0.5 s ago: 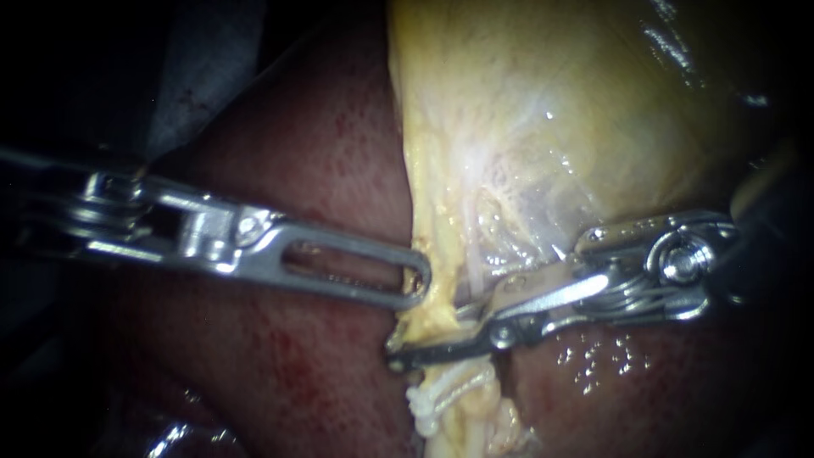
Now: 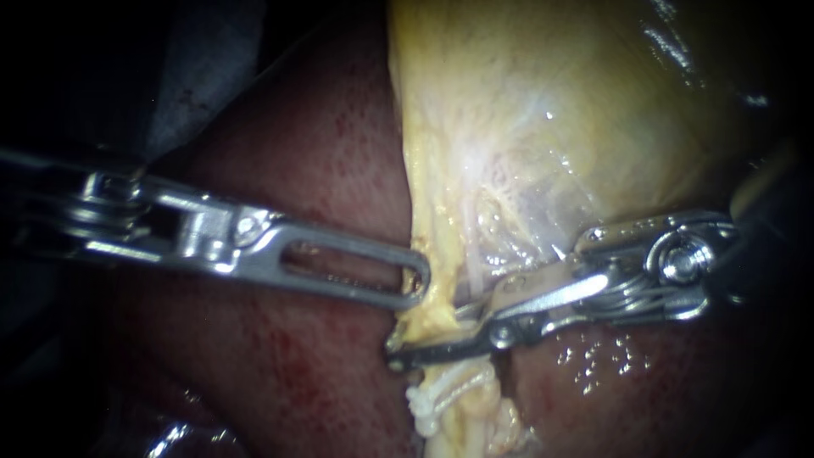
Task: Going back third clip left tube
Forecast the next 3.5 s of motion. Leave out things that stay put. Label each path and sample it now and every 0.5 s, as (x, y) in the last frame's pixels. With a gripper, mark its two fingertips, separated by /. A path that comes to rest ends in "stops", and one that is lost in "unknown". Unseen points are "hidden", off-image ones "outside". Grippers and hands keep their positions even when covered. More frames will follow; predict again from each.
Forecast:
white surgical clip: hidden hidden (424, 340) (421, 338) (419, 336) (431, 335) (446, 335) (458, 335)
yellowish duct tube: (436, 332) (436, 333) (435, 335) (433, 333) (430, 332) (441, 332) (455, 331) (466, 331)
left gripper: (429, 281)/(424, 274) (427, 282)/(422, 274) (426, 282)/(421, 275) (423, 278)/(418, 271) (419, 274)/(414, 268) (434, 273)/(427, 268) (453, 273)/(445, 268) (468, 272)/(459, 268)
right gripper: (390, 364)/(390, 343) (394, 374)/(399, 333) (397, 384)/(407, 323) (491, 343)/(495, 279) (585, 301)/(584, 234) (614, 293)/(610, 225) (627, 293)/(621, 225) (637, 293)/(630, 225)

